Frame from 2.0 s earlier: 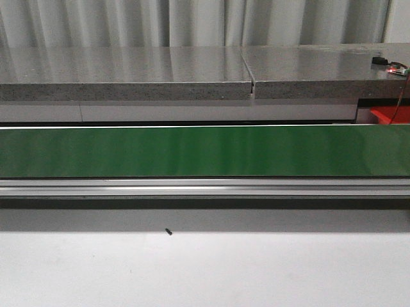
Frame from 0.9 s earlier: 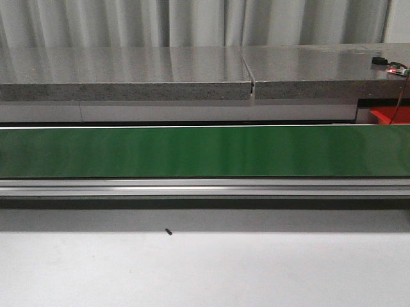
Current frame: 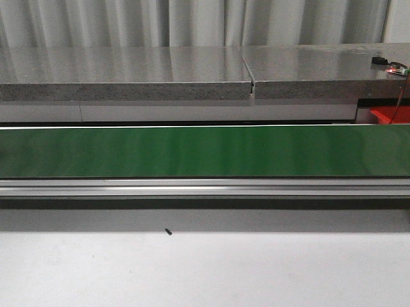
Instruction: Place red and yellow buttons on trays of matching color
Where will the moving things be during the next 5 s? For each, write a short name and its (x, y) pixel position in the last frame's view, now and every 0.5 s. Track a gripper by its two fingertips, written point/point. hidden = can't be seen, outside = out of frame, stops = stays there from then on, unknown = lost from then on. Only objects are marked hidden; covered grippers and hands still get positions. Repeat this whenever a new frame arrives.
yellow button with blue base: hidden hidden hidden hidden (4, 140) (8, 134) (21, 130) (36, 129) (54, 129) (72, 129) (90, 129)

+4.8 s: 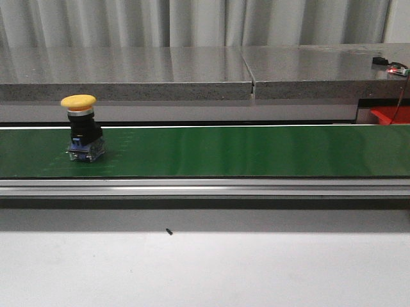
yellow button with blue base: (84, 129) (101, 129) (120, 128) (139, 128) (158, 127) (177, 127) (193, 127) (211, 127) (229, 127) (247, 127) (268, 127)
yellow button with black base: hidden hidden hidden hidden hidden hidden hidden hidden hidden (2, 145) (7, 136)

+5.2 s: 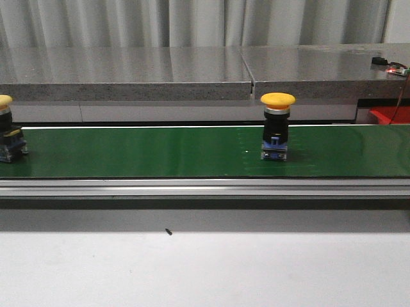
yellow button with blue base: (276, 127) (297, 126) (316, 126) (341, 123) (389, 107) hidden hidden hidden hidden hidden hidden
yellow button with black base: (10, 132) (20, 129) (37, 129) (55, 129) (72, 129) (90, 128) (109, 128) (129, 128) (149, 128) (168, 127) (186, 127)
robot's right gripper: outside (367, 44)/outside (315, 85)/(357, 91) (306, 113)/(341, 115) (354, 100)/(377, 103) outside outside outside outside outside (384, 13)/outside

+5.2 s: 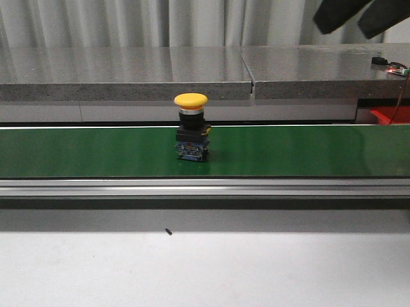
yellow button with black base: (192, 127) (210, 127) (230, 127) (249, 118) (266, 93) hidden hidden hidden hidden hidden hidden
robot's right gripper: (327, 21)/(362, 28) (243, 90)/(277, 91) (222, 105)/(254, 104) (229, 111)/(249, 109) (304, 38)/(326, 41) outside outside outside outside outside outside

